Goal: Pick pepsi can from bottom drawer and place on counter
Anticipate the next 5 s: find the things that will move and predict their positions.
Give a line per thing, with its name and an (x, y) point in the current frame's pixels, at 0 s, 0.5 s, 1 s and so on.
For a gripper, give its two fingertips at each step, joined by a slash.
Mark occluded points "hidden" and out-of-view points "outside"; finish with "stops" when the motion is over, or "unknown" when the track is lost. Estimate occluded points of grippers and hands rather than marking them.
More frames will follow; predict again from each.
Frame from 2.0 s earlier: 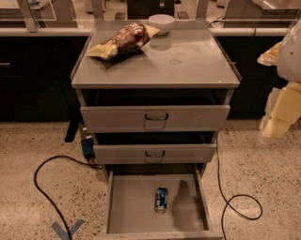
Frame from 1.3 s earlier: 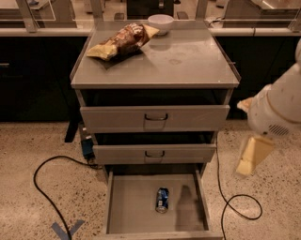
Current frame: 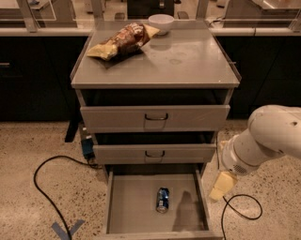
robot gripper with yellow fingers: (213, 198)/(221, 145) (200, 203)/(213, 156) (188, 209)/(205, 168) (185, 208)/(204, 170) (182, 208)/(203, 173) (168, 202)/(194, 176) (154, 201)/(181, 182) (144, 207)/(168, 187) (141, 211)/(163, 190) (141, 210)/(162, 189) (138, 205)/(159, 186)

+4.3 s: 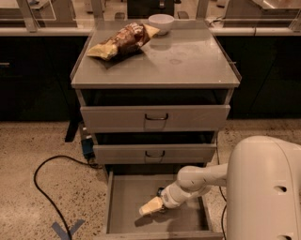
robot gripper with yellow fingers: (142, 212)/(163, 190) (139, 207)/(160, 187) (136, 201)/(158, 183) (139, 196)/(162, 181) (153, 192)/(177, 183) (152, 196)/(176, 186) (145, 202)/(172, 191) (139, 207)/(168, 196) (141, 202)/(171, 197) (143, 198)/(173, 199) (145, 199)/(174, 202)

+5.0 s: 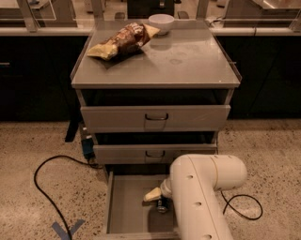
robot gripper with yellow fingers: (145, 199)/(174, 202) (145, 205)/(174, 204) (143, 206)/(173, 204) (142, 205)/(172, 205) (142, 206)/(172, 205) (141, 207)/(170, 206) (137, 207)/(166, 207) (136, 206)/(163, 207) (141, 208)/(159, 206) (140, 208)/(154, 206) (137, 209)/(150, 206)

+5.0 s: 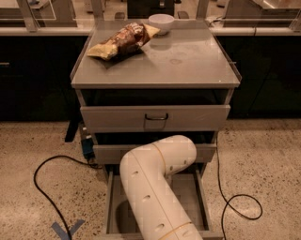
blue Pepsi can: hidden hidden hidden hidden (150, 203) (161, 200) (171, 197) (178, 195) (179, 192) (181, 177) (181, 166)
robot gripper with yellow fingers: (137, 209)/(150, 206) (138, 209)/(151, 206) (138, 209)/(151, 206) (140, 209)/(153, 206) (145, 210)/(159, 207) (156, 209)/(169, 204) (168, 207)/(179, 201) (175, 206)/(186, 199) (177, 203)/(188, 196) (181, 188)/(189, 180) (183, 178)/(189, 170)

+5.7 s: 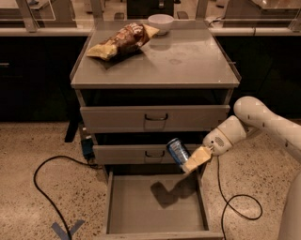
blue Pepsi can: (181, 155) (193, 125) (201, 91) (202, 89) (198, 76) (190, 58) (173, 45) (159, 42) (156, 45) (158, 49) (159, 53)
robot gripper with yellow fingers: (184, 169)/(190, 159) (196, 141)/(201, 128) (204, 110)/(207, 96) (204, 108)/(208, 94) (200, 94)/(204, 82) (190, 76)/(194, 64) (173, 62)/(178, 51) (159, 60)/(164, 49) (155, 61)/(161, 50) (155, 64)/(162, 54) (156, 67)/(163, 58)

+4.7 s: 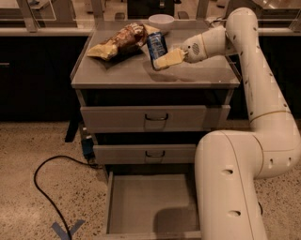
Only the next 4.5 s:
blue Pepsi can: (158, 51) (159, 54) (159, 56) (162, 49) (163, 47) (160, 54) (157, 62) (156, 62) stops
robot gripper with yellow fingers: (156, 65)/(163, 55) (156, 67)/(163, 58) (156, 69)/(163, 60) (158, 63)/(166, 54) (159, 60)/(167, 51) (157, 67)/(166, 57) (155, 74)/(164, 65) (151, 75)/(161, 64) (148, 73)/(159, 62) (148, 73)/(159, 62)

